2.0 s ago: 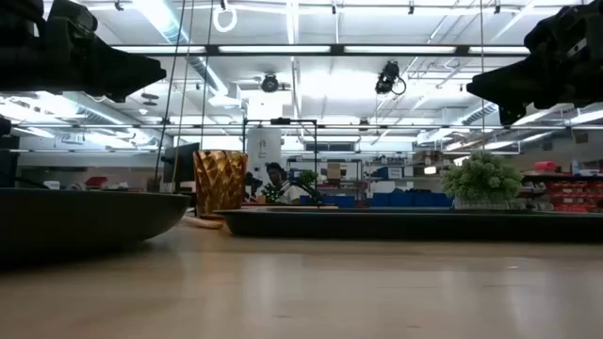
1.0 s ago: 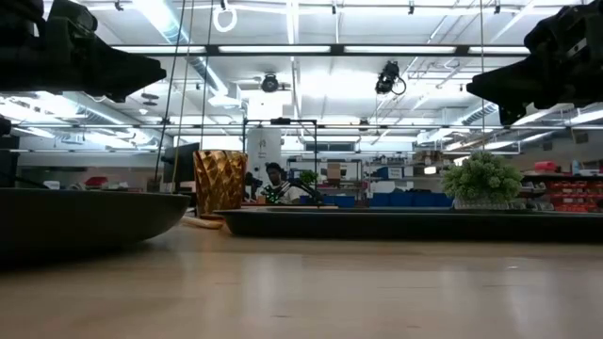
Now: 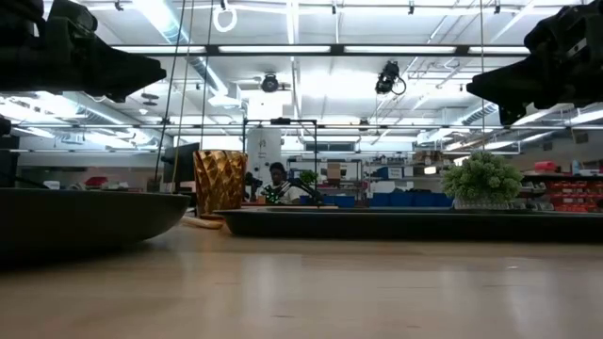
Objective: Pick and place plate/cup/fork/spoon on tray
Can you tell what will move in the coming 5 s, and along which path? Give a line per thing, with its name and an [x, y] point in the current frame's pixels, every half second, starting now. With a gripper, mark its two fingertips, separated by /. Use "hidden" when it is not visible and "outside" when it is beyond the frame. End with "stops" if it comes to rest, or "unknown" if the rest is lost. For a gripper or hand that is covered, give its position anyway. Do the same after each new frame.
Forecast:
amber textured cup: [220, 185] [220, 185] [220, 185] [220, 185] [220, 185] [220, 185] [220, 185] [220, 185] [220, 185] [222, 180] [251, 162]
left gripper: [166, 73]/[160, 64] [165, 65]/[160, 64] [163, 57]/[160, 63] [162, 49]/[159, 63] [188, 67]/[183, 81] [215, 97]/[207, 108] [232, 138]/[218, 142] [224, 161]/[210, 160] [210, 170]/[204, 169] [210, 165]/[208, 163] [244, 145]/[240, 142]

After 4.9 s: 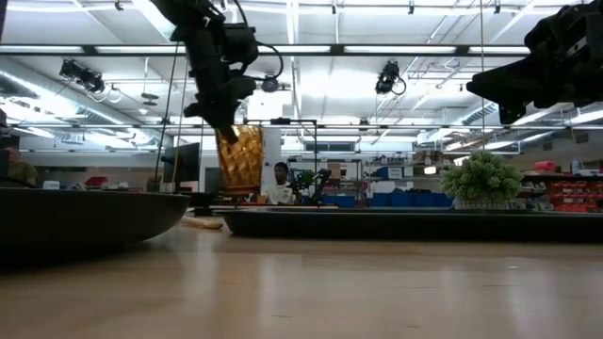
amber textured cup: [240, 160] [296, 169] [297, 183] [296, 188] stops
left gripper: [233, 143]/[229, 140] [288, 151]/[285, 148] [288, 163]/[285, 161] [274, 161]/[272, 159] [250, 148]/[250, 146] [226, 136]/[227, 133] [174, 177]/[175, 175] [139, 195]/[145, 193] [124, 195]/[133, 193] [62, 186]/[77, 186] [35, 199]/[56, 194]

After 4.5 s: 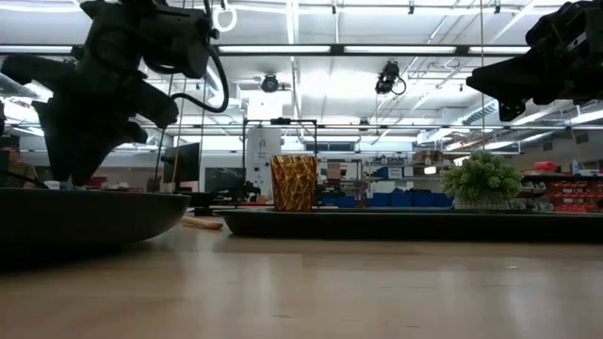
dark round plate: [40, 224] [40, 224] [40, 224] [40, 224] [40, 224] [40, 224] [48, 224] [58, 223] [58, 223] [62, 222] [83, 195]
left gripper: [62, 186]/[77, 186] [35, 199]/[56, 194] [8, 211]/[34, 202] [13, 219]/[34, 208] [38, 213]/[48, 207] [51, 208]/[55, 205] [55, 207]/[58, 204] [57, 206]/[60, 203] [55, 206]/[58, 203] [48, 203]/[51, 201] [67, 179]/[70, 177]

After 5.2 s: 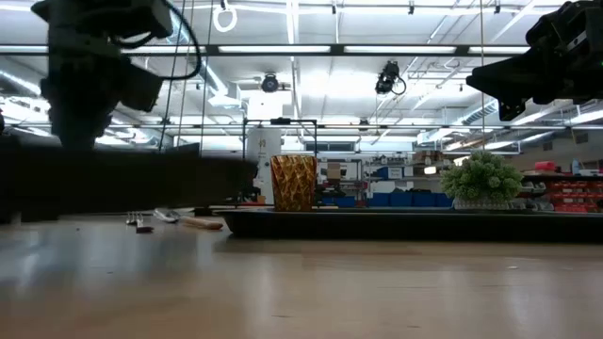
dark round plate: [92, 181] [232, 146] [375, 139] [387, 161] [399, 183] [405, 203] [425, 194] [416, 202] stops
left gripper: [77, 167]/[80, 165] [184, 142]/[187, 140] [303, 135]/[305, 132] [317, 148]/[321, 144] [330, 161]/[336, 156] [306, 134]/[310, 131] [282, 145]/[285, 142] [276, 156]/[283, 153] [274, 165]/[278, 162] [271, 161]/[275, 159] [279, 153]/[282, 151]

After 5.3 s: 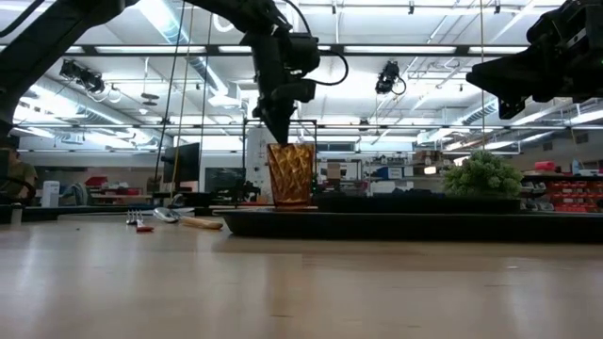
amber textured cup: [291, 177] [313, 166] [332, 145] [352, 132] [372, 121] [410, 111] [420, 134] [439, 152] [441, 175] [431, 182] [426, 183]
left gripper: [284, 149]/[285, 147] [297, 141]/[300, 138] [313, 126]/[316, 124] [331, 115]/[333, 112] [348, 105]/[351, 101] [380, 98]/[383, 94] [392, 119]/[395, 115] [411, 137]/[413, 133] [414, 156]/[417, 152] [404, 162]/[407, 159] [400, 164]/[403, 161]
right gripper: [466, 78]/[472, 68] [466, 78]/[472, 68] [466, 78]/[472, 68] [467, 68]/[473, 57] [468, 55]/[474, 44] [472, 42]/[479, 30] [488, 12]/[504, 1] [500, 0]/[527, 0] [496, 0]/[522, 0] stops

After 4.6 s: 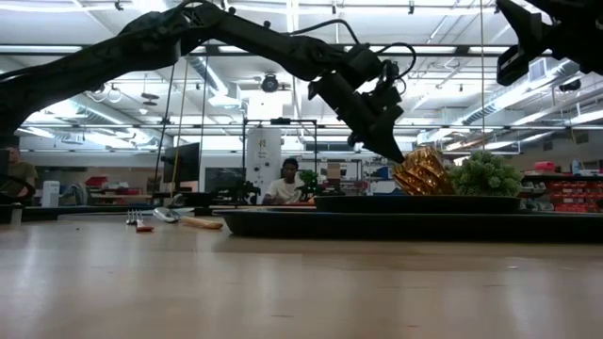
amber textured cup: [429, 183] [426, 183] [430, 166] [414, 169] [391, 182] [393, 181] [394, 181] [393, 181] [405, 182] [419, 183] [421, 183]
left gripper: [401, 163]/[404, 160] [399, 164]/[402, 161] [404, 147]/[406, 144] [391, 148]/[394, 146] [374, 159]/[377, 156] [377, 158]/[380, 155] [379, 158]/[382, 155] [383, 157]/[386, 153] [398, 151]/[401, 148] [410, 141]/[412, 138] [376, 148]/[379, 145]

